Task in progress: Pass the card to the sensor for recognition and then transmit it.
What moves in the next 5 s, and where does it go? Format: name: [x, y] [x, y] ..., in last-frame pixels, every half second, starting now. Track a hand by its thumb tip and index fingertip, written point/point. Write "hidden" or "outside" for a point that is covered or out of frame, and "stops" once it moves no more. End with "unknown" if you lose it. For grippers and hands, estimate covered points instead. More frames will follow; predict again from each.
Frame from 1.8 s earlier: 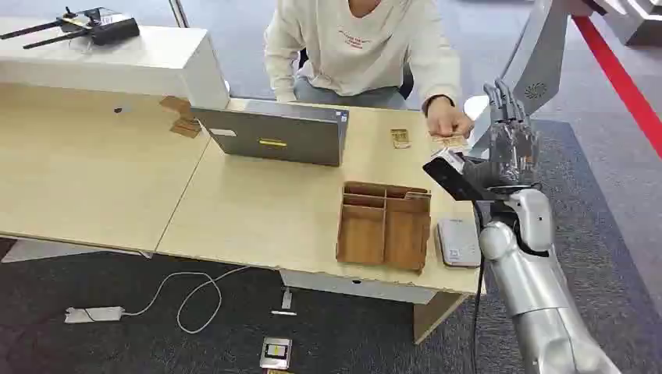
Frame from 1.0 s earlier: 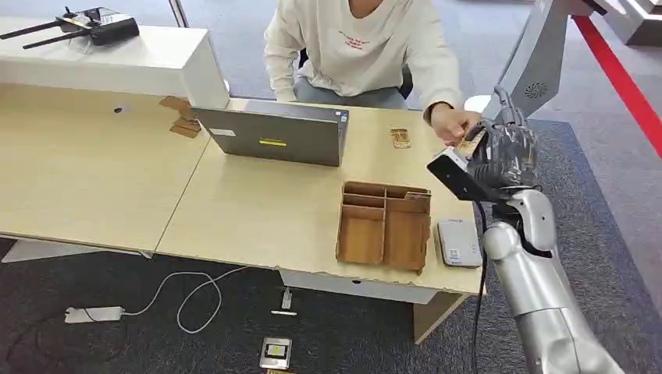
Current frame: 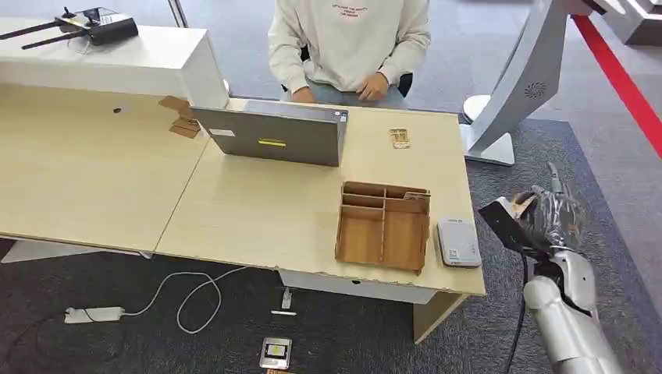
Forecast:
tan printed card: [522, 206] [519, 227] [502, 227] [485, 227] [468, 226] [461, 232] [458, 236] [460, 225] [464, 204] [478, 170] [465, 151]
robot hand: [520, 210]/[516, 200] [518, 231]/[512, 222] [502, 231]/[497, 221] [485, 230]/[482, 220] [469, 229]/[467, 219] [463, 235]/[461, 225] [460, 239]/[458, 230] [461, 228]/[458, 220] [463, 208]/[460, 199] [477, 174]/[473, 166] [464, 155]/[461, 146]
human hand on the left: [316, 100]/[311, 110] [339, 97]/[334, 106] [340, 97]/[335, 106] [341, 97]/[336, 106] [341, 97]/[337, 105] [342, 97]/[338, 105] [342, 97]/[338, 105] [342, 97]/[338, 105] [342, 97]/[338, 105] [345, 84]/[350, 90] [368, 115]/[377, 121]
human hand on the right: [358, 91]/[361, 99] [362, 98]/[365, 106] [362, 98]/[365, 106] [362, 97]/[364, 106] [362, 97]/[364, 105] [362, 97]/[364, 105] [362, 97]/[364, 105] [362, 97]/[364, 105] [362, 97]/[364, 105] [383, 91]/[384, 101] [397, 98]/[403, 109]

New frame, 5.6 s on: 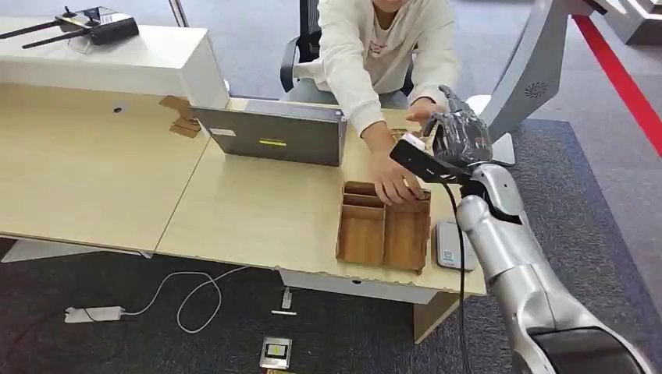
tan printed card: [426, 141] [419, 151] [420, 152] [421, 152] [422, 152] [413, 123] [408, 128] stops
robot hand: [426, 145]/[425, 133] [420, 155]/[418, 144] [420, 156]/[418, 146] [421, 157]/[419, 148] [423, 157]/[421, 148] [420, 154]/[431, 106] [494, 167]/[526, 119] [574, 264]/[612, 231] [559, 287]/[601, 255] [531, 267]/[580, 234] [510, 235]/[567, 201]
human hand on the left: [412, 187]/[422, 196] [411, 189]/[415, 208] [408, 186]/[417, 200] [411, 188]/[424, 207] [403, 143]/[400, 159] [366, 67]/[369, 73] [345, 51]/[349, 61] [342, 61]/[345, 73] [344, 67]/[345, 78] stops
human hand on the right: [408, 117]/[422, 129] [411, 138]/[421, 142] [412, 142]/[421, 144] [413, 143]/[422, 144] [415, 143]/[423, 143] [413, 114]/[421, 119] [410, 111]/[416, 120] [374, 93]/[378, 103] [365, 94]/[369, 103] stops

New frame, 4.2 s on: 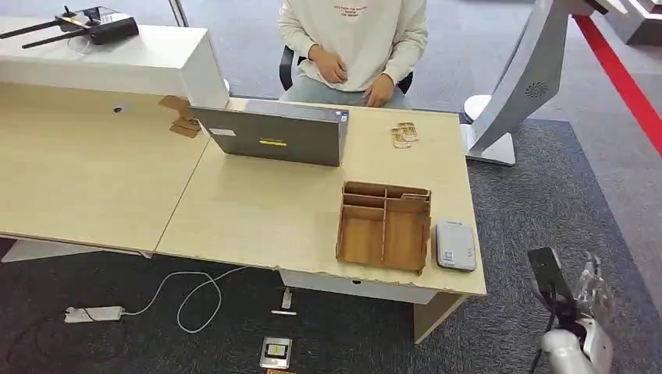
robot hand: [543, 287]/[588, 253] [522, 254]/[575, 221] [499, 225]/[550, 191] [472, 202]/[506, 165] [448, 184]/[469, 144] [436, 183]/[456, 143] [433, 184]/[452, 149] [424, 187]/[443, 152] [416, 191]/[434, 155] [392, 198]/[405, 163] [389, 196]/[404, 165]

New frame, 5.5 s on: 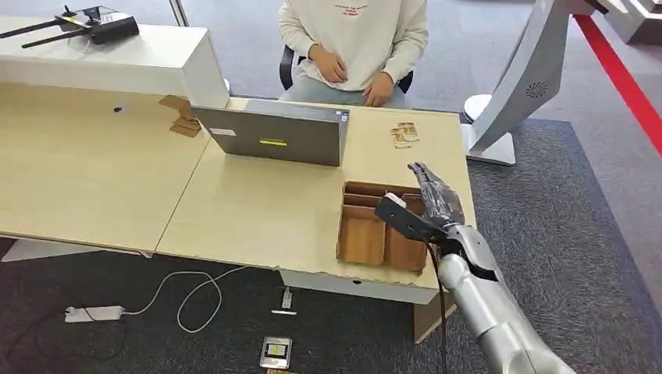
tan printed card: [415, 197] [415, 197] [415, 197] hidden [451, 153] [474, 116] [461, 118] [439, 123] [418, 128] [411, 130] [408, 132]
wooden desk organizer: [384, 226] [384, 226] [385, 228] [390, 236] [396, 239] [396, 239] [397, 239] [398, 240] [399, 241] [395, 236] [389, 231]
robot hand: [393, 197]/[409, 165] [393, 198]/[409, 167] [401, 200]/[403, 191] [409, 196]/[408, 187] [446, 155]/[443, 144] [469, 118]/[468, 107] [497, 127]/[507, 111] [545, 142]/[574, 117] [592, 157]/[640, 123] outside outside
human hand on the left: [345, 68]/[346, 80] [345, 68]/[346, 80] [345, 68]/[346, 80] [345, 68]/[346, 80] [345, 68]/[346, 80] [346, 72]/[345, 83] [348, 71]/[347, 82] [349, 64]/[351, 75] [351, 58]/[354, 68] [374, 109]/[378, 121] [401, 175]/[406, 190]
human hand on the right: [364, 95]/[367, 104] [364, 95]/[367, 104] [364, 95]/[367, 104] [364, 95]/[367, 104] [364, 90]/[366, 99] [406, 90]/[423, 97] [431, 101]/[454, 108] [424, 108]/[439, 116] [418, 116]/[425, 124] [415, 121]/[420, 129] [413, 125]/[417, 133]

